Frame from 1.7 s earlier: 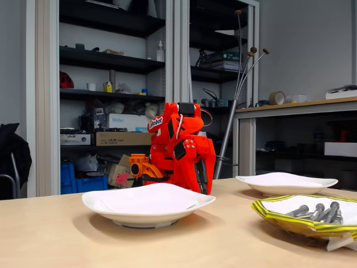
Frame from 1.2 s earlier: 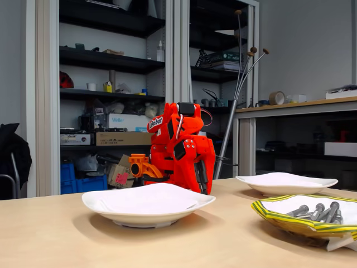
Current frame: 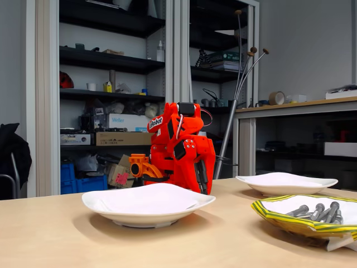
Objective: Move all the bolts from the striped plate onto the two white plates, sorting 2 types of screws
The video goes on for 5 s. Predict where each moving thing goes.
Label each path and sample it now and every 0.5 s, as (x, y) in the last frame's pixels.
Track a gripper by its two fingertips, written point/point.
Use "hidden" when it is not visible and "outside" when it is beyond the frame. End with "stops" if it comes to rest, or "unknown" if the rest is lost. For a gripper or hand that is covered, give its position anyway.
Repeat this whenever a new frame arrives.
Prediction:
gray hex bolt: (296, 212) (296, 212) (296, 212) (296, 212) (296, 212) (296, 212) (297, 213) (296, 211) (284, 194) (272, 178) (194, 179)
shiny silver screw: (305, 216) (305, 216) (305, 216) (305, 216) (305, 216) (305, 216) (306, 217) (313, 218) (314, 218) stops
gray hex bolt: (317, 212) (317, 212) (317, 212) (317, 212) (317, 212) (317, 212) (319, 213) (325, 215) (321, 214) (318, 214) (318, 214)
shiny silver screw: (336, 220) (336, 220) (336, 220) (336, 220) (336, 220) (336, 220) (338, 220) (345, 221) (342, 221) stops
gripper: (206, 199)/(205, 199) (209, 172)/(208, 172) (230, 151)/(230, 151) (283, 164)/(280, 164) (306, 192)/(294, 194) (305, 199)/(288, 201) (303, 209)/(287, 210) (311, 226)/(308, 226) (311, 204)/(311, 204) (269, 184)/(269, 184) (197, 183)/(197, 183)

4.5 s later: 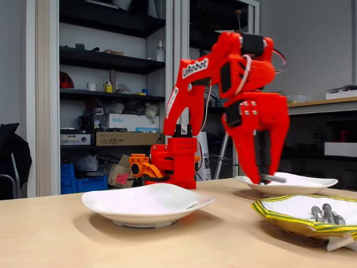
gray hex bolt: (272, 178) (194, 179) (139, 207) stops
shiny silver screw: (316, 218) (316, 218) (316, 218) (316, 218) (316, 218) (316, 218) (308, 217) (315, 168) (314, 166) (286, 171) (280, 176)
gripper: (269, 184)/(269, 184) (197, 183)/(197, 183) (171, 185)/(159, 185) (299, 176)/(292, 176) (315, 195)/(306, 196) (312, 225)/(306, 226) (307, 219)/(307, 219) (319, 169)/(319, 169) (316, 165)/(316, 165) (295, 165)/(289, 167) (328, 165)/(322, 167)

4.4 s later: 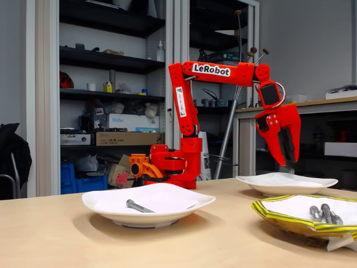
shiny silver screw: (287, 170) (282, 175) (276, 179) (271, 184) (271, 184) (271, 184) (271, 184) hidden (271, 184) (271, 184) hidden
gray hex bolt: (316, 214) (316, 214) (316, 214) (316, 214) (316, 214) (316, 214) (316, 214) (310, 214) (325, 216) (317, 210) (293, 189)
gray hex bolt: (322, 217) (322, 217) (322, 217) (322, 217) (322, 217) (322, 217) (322, 217) (317, 218) (334, 219) (320, 216) (304, 211)
gray hex bolt: (327, 214) (327, 214) (327, 214) (327, 214) (327, 214) (327, 214) (327, 214) (325, 214) (341, 214) (330, 214) (323, 214)
shiny silver screw: (336, 221) (336, 221) (336, 221) (336, 221) (336, 221) (336, 221) (336, 221) (334, 221) (347, 221) (340, 220) (336, 220)
shiny silver screw: (334, 217) (334, 217) (334, 217) (334, 217) (334, 217) (334, 217) (334, 217) (332, 217) (348, 216) (337, 216) (330, 217)
gripper: (294, 163)/(290, 164) (319, 164)/(313, 167) (332, 188)/(321, 191) (340, 186)/(326, 190) (326, 204)/(312, 208) (332, 203)/(320, 207) (329, 208)/(318, 211) (318, 217)/(310, 220) (332, 226)/(326, 227) (322, 215)/(321, 215) (290, 187)/(290, 187)

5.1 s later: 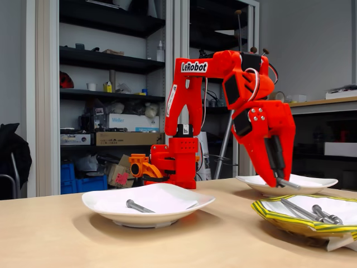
gray hex bolt: (288, 184) (240, 191) (192, 199) (144, 206) stops
gray hex bolt: (301, 210) (301, 210) (301, 210) (301, 210) (301, 210) (301, 210) (306, 213) (304, 213) (283, 203) (247, 186) (216, 180)
gripper: (285, 187)/(285, 187) (214, 173)/(214, 173) (157, 180)/(151, 180) (240, 179)/(233, 178) (304, 182)/(296, 182) (314, 204)/(303, 207) (319, 211)/(314, 212) (313, 215)/(310, 216) (305, 220)/(305, 220) (276, 189)/(276, 189) (199, 178)/(199, 178)

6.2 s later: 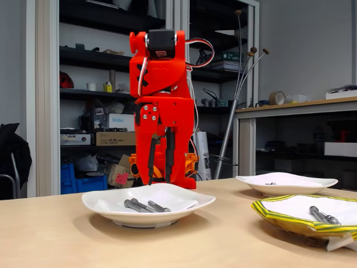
shiny silver screw: (332, 220) (332, 220) (332, 220) (329, 213) (320, 195) (310, 180) (293, 180) (275, 179) (273, 180) (274, 182) (275, 183)
gripper: (171, 184)/(160, 185) (272, 185)/(269, 185) (313, 207)/(307, 207) (325, 233)/(321, 234) (331, 230)/(331, 230) (324, 169)/(324, 169) (313, 161)/(313, 161) (277, 163)/(277, 164) (297, 158)/(295, 160) (322, 175)/(317, 176) (330, 201)/(318, 204)

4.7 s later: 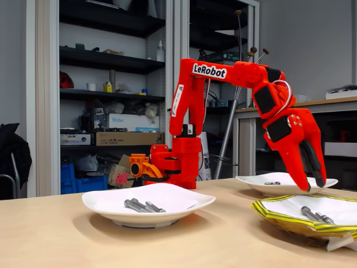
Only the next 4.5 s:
gray hex bolt: (312, 215) (312, 215) (312, 215) (323, 217) (322, 218) (314, 212) (291, 184) (249, 166) (192, 177) (152, 196)
shiny silver screw: (325, 218) (325, 218) (325, 218) (334, 220) (334, 221) (330, 220) (324, 220) (320, 219) stops
gripper: (324, 189)/(314, 192) (335, 204)/(324, 206) (319, 209)/(310, 212) (321, 221)/(315, 222) (325, 234)/(321, 235) (304, 230)/(302, 230) (286, 206)/(286, 206) (251, 159)/(251, 159) (168, 167)/(168, 167) (158, 179)/(152, 179)

